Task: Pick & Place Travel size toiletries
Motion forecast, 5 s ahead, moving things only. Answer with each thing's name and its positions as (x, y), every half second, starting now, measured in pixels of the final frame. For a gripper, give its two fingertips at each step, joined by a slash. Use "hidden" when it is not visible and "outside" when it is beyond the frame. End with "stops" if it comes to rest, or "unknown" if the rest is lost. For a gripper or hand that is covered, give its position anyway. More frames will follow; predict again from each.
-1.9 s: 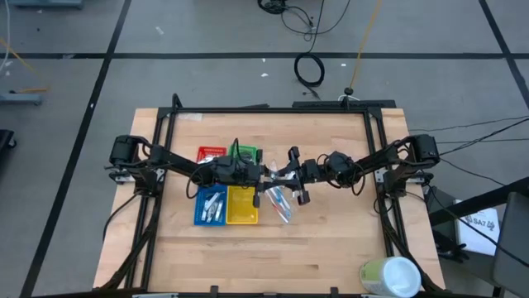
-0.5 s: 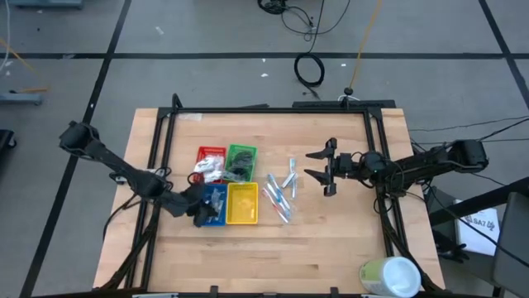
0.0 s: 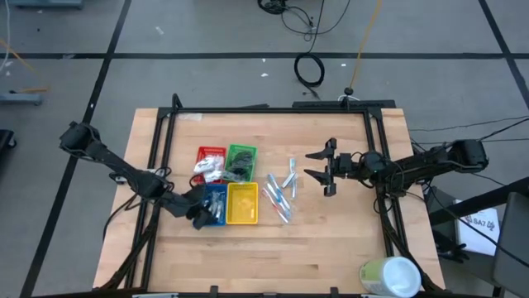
small white toothpaste tube: (288, 180) (288, 180) (288, 180) (288, 180) (284, 178) (277, 176) (270, 173) stops
robot's left gripper: (213, 215)/(218, 222) (217, 208)/(213, 221) (212, 170)/(214, 187) (212, 170)/(214, 186) (212, 167)/(215, 183) (222, 161)/(229, 176) (244, 159)/(249, 177) (263, 162)/(265, 182) (266, 160)/(268, 179) (276, 163)/(277, 183) (275, 162)/(276, 183)
robot's right gripper: (304, 169)/(305, 156) (296, 172)/(298, 160) (287, 189)/(287, 178) (289, 187)/(287, 177) (288, 182)/(288, 180) (267, 167)/(267, 165) (268, 169)/(268, 166) stops

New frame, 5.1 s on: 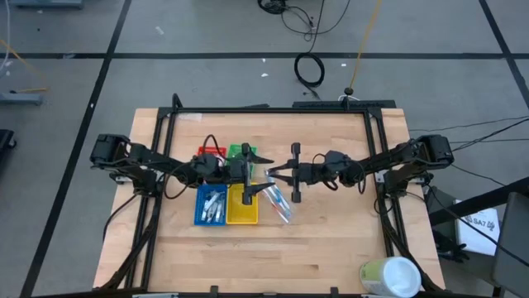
small white toothpaste tube: (268, 173) (268, 175) (269, 175) (266, 175) (243, 181) (219, 195) (209, 201) (208, 203) stops
robot's left gripper: (275, 162)/(276, 183) (275, 164)/(276, 183) (275, 174)/(275, 178) (273, 174)/(274, 176) (248, 179)/(248, 181) (219, 193)/(219, 194) (209, 194)/(210, 195) (208, 198)/(210, 200) (209, 198)/(213, 204) (215, 181)/(216, 196) (215, 167)/(219, 181)
robot's right gripper: (268, 174)/(268, 171) (269, 176)/(269, 174) (269, 175)/(269, 173) (268, 176)/(268, 168) (287, 164)/(290, 151) (296, 158)/(300, 146) (296, 157)/(300, 145) (296, 157)/(300, 145) (296, 157)/(300, 145) (292, 164)/(295, 153) (290, 181)/(296, 172)

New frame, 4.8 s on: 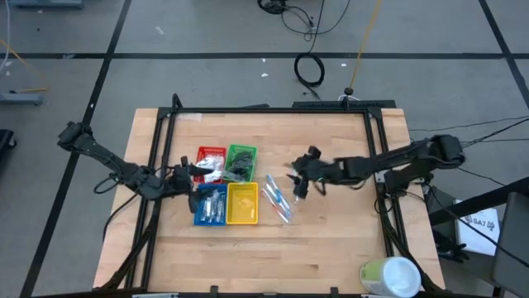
wrapped green and white toothbrush: (297, 180) (297, 180) (296, 181) (292, 176) (282, 170) (274, 174) (274, 174) (274, 174) (274, 174) (274, 174) (260, 173)
robot's left gripper: (215, 172)/(218, 186) (215, 165)/(220, 179) (216, 166)/(220, 181) (216, 166)/(220, 181) (217, 166)/(221, 181) (232, 165)/(236, 179) (245, 164)/(247, 179) (261, 164)/(262, 181) (267, 161)/(268, 178) (275, 163)/(275, 179) (276, 167)/(276, 170)
robot's right gripper: (287, 175)/(291, 164) (293, 189)/(299, 181) (299, 189)/(303, 183) (295, 184)/(295, 183) (278, 167)/(278, 166) (273, 173)/(273, 172) stops

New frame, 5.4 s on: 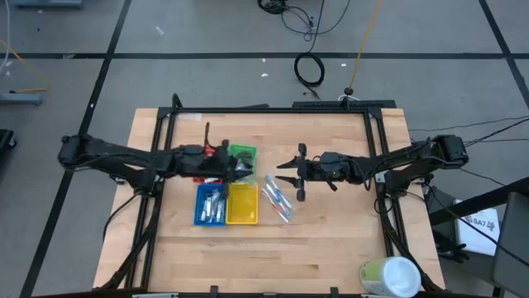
wrapped green and white toothbrush: (247, 173) (240, 188) (240, 199) (245, 200) stops
wrapped light blue toothbrush: (278, 200) (278, 200) (278, 200) (278, 200) (278, 200) (278, 197) (279, 189) (280, 180) (284, 174) (291, 169) (297, 163)
wrapped blue and white toothbrush: (279, 192) (279, 192) (279, 192) (279, 192) (279, 192) (279, 191) (280, 184) (281, 176) (284, 170) (292, 166) (298, 161)
wrapped red and white toothbrush: (275, 206) (275, 206) (275, 206) (275, 206) (275, 206) (274, 209) (276, 213) (278, 217) stops
robot's left gripper: (254, 168)/(254, 170) (242, 186)/(242, 189) (246, 193)/(247, 198) (246, 185)/(247, 198) (243, 167)/(245, 180) stops
robot's right gripper: (275, 176)/(276, 168) (277, 175)/(277, 167) (277, 175)/(277, 167) (278, 177)/(278, 168) (276, 197)/(277, 190) (284, 194)/(286, 185) (288, 191)/(288, 190) (284, 175)/(285, 175) (290, 176)/(290, 176) (294, 181)/(295, 177) (296, 162)/(302, 153)

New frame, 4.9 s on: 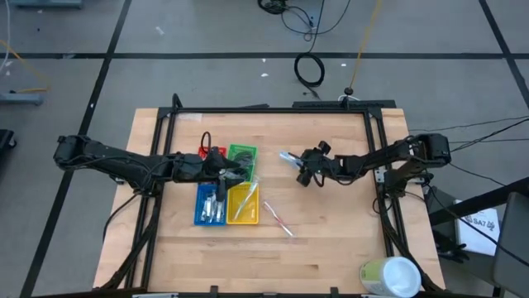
wrapped light blue toothbrush: (297, 165) (296, 164) (296, 166) (297, 182) (296, 192) (293, 193) (287, 184) (281, 176) (279, 173) (279, 173) (255, 172)
robot's left gripper: (241, 166)/(245, 179) (241, 166)/(245, 179) (241, 166)/(244, 179) (241, 166)/(244, 179) (241, 166)/(244, 180) (241, 164)/(245, 178) (242, 164)/(245, 177) (258, 158)/(260, 175) (277, 161)/(279, 179) (278, 168)/(279, 170) (258, 162)/(258, 162)
robot's right gripper: (296, 163)/(301, 155) (291, 194)/(292, 185) (294, 173)/(297, 164) (295, 207)/(294, 198) (293, 197)/(294, 188) (298, 199)/(299, 195) (283, 168)/(283, 167) (277, 173)/(277, 172) stops

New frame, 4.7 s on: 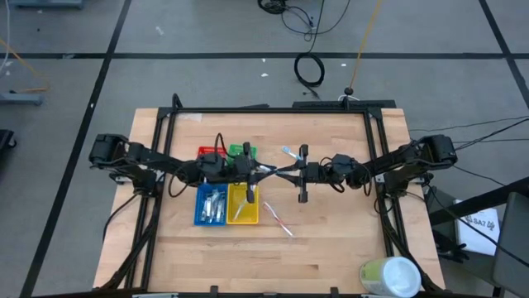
wrapped light blue toothbrush: (279, 173) (243, 172) (243, 187) (243, 200) (247, 203) stops
wrapped blue and white toothbrush: (299, 159) (299, 159) (299, 159) (299, 159) (299, 159) (299, 159) (292, 159) (285, 159) (278, 160) (280, 170) (281, 176)
robot's left gripper: (277, 169)/(277, 170) (247, 170)/(247, 171) (242, 198)/(242, 198) (245, 197)/(245, 201) (247, 191)/(247, 205) (239, 158)/(242, 176) (236, 158)/(240, 173) (242, 162)/(246, 177) (247, 159)/(251, 176) (259, 169)/(258, 184) (277, 167)/(276, 181)
robot's right gripper: (276, 174)/(276, 171) (276, 176)/(276, 169) (276, 175)/(276, 168) (276, 175)/(276, 168) (277, 169)/(279, 161) (298, 162)/(302, 154) (299, 168)/(302, 161) (298, 166)/(298, 165) (278, 160)/(278, 159) (277, 169)/(276, 168) (277, 176)/(277, 175)

